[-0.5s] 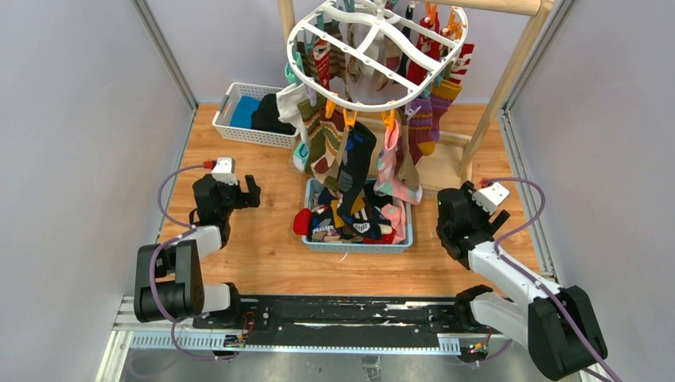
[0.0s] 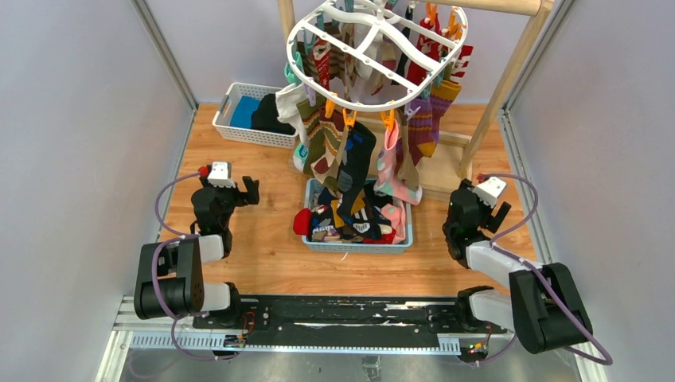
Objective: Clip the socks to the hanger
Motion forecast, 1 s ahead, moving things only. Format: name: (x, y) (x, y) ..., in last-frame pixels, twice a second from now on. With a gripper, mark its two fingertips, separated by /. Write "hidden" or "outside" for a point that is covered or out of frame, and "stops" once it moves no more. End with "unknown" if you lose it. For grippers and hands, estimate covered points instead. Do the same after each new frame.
robot's right gripper: (477, 194)/(503, 210) (453, 192)/(482, 197) (447, 193)/(476, 195)

